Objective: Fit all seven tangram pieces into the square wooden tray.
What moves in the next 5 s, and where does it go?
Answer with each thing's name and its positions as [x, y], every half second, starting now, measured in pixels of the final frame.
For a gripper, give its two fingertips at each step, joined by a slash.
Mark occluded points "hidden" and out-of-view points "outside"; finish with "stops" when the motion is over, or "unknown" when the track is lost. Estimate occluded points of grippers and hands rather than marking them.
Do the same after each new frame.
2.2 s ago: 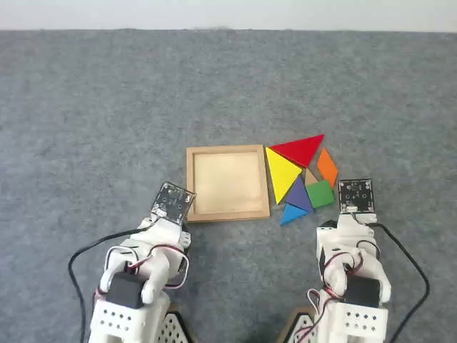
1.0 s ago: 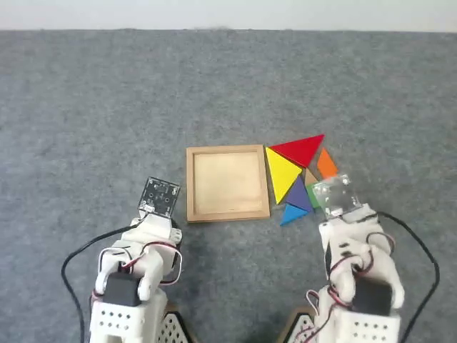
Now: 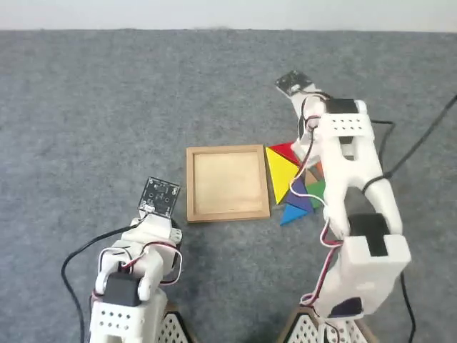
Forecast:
square wooden tray: [228, 183] [228, 183] [228, 183] [227, 183] [224, 183] [219, 185] [216, 185] [216, 185] [216, 185] [216, 185] [211, 187]
large yellow triangle: [282, 174] [282, 174] [282, 174] [282, 174] [281, 174] [279, 173] [279, 170] [278, 169] [277, 169] [276, 167] [273, 164]
right gripper: [308, 153]/[314, 149] [282, 169]/[296, 163] [274, 175]/[298, 165] [273, 176]/[301, 165] [271, 178]/[301, 165] [271, 176]/[298, 165] [281, 176]/[298, 169] [277, 176]/[297, 167] [272, 174]/[295, 161] [270, 172]/[293, 156] [273, 170]/[287, 159]

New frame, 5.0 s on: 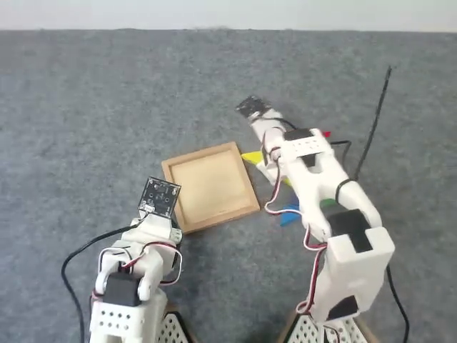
large yellow triangle: [273, 164] [282, 153] [272, 152] [270, 153] [269, 153] [270, 153] [269, 157] [284, 155] [296, 173] [296, 196] [293, 211]
right gripper: [273, 170]/[287, 159] [288, 162]/[298, 155] [274, 161]/[287, 150] [268, 161]/[283, 146] [265, 162]/[281, 146] [264, 164]/[280, 147] [268, 165]/[281, 149] [282, 160]/[292, 150] [294, 164]/[303, 159] [299, 180]/[309, 176] [303, 199]/[313, 194]

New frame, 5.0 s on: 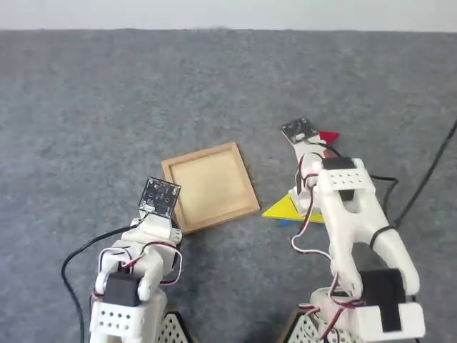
large yellow triangle: [293, 211] [293, 211] [293, 211] [291, 208] [288, 205] [285, 201] [287, 187] [258, 176] [214, 171] [204, 169] [202, 167]
small blue triangle: [291, 217] hidden [291, 217] [293, 234] [296, 255] [298, 269] [298, 272] [298, 272] [298, 272] hidden hidden
right gripper: [303, 199]/[313, 194] [290, 209]/[299, 199] [304, 210]/[308, 193] [302, 211]/[304, 193] [295, 212]/[297, 195] [291, 209]/[294, 197] [289, 191]/[294, 184] [260, 178]/[263, 171] [220, 174]/[219, 166] [209, 170]/[207, 163] [208, 167]/[205, 160]

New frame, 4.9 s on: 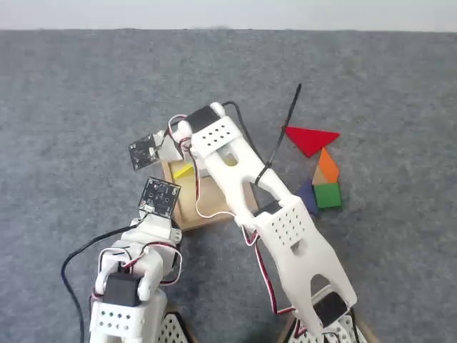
square wooden tray: [210, 186] [210, 186] [210, 186] [210, 186] [210, 186] [210, 186] [211, 186] [228, 201] [233, 209] stops
large yellow triangle: [202, 166] [203, 170] [204, 176] [204, 184] [203, 193] [203, 193] [203, 193] [221, 209] [226, 217] [224, 204] [224, 187]
right gripper: [207, 166]/[204, 159] [210, 171]/[209, 163] [212, 180]/[212, 169] [218, 180]/[220, 165] [232, 160]/[238, 146] [246, 187]/[254, 179] [236, 203]/[241, 197] [253, 220]/[259, 214] [256, 228]/[262, 222] [248, 206]/[254, 200] [245, 180]/[251, 175]

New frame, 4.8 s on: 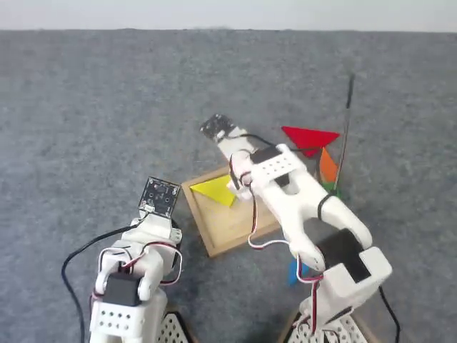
right gripper: [245, 186]/[251, 180] [246, 172]/[251, 166] [267, 165]/[276, 156] [288, 157]/[300, 145] [302, 150]/[316, 137] [304, 143]/[319, 134] [306, 141]/[322, 134] [306, 147]/[322, 139] [307, 153]/[323, 144] [310, 115]/[325, 122] [296, 118]/[311, 127]

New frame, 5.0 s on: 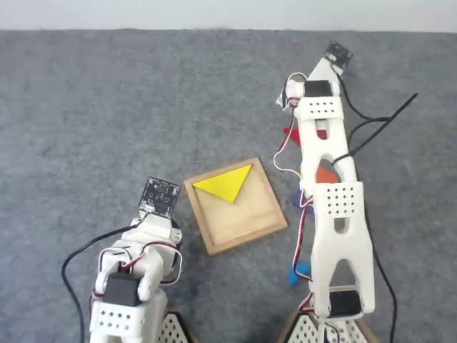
large red triangle: [312, 138] [311, 169] [311, 169] [311, 169] [311, 169] hidden [314, 163] [314, 164] stops
orange parallelogram: [324, 174] [326, 189] stops
right gripper: [296, 118]/[311, 127] [301, 152]/[319, 151] [304, 162]/[319, 155] [307, 172]/[320, 160] [309, 180]/[319, 164] [309, 179]/[318, 164] [311, 177]/[323, 162] [304, 174]/[320, 162] [296, 166]/[315, 158] [289, 158]/[311, 152] [286, 158]/[309, 152]

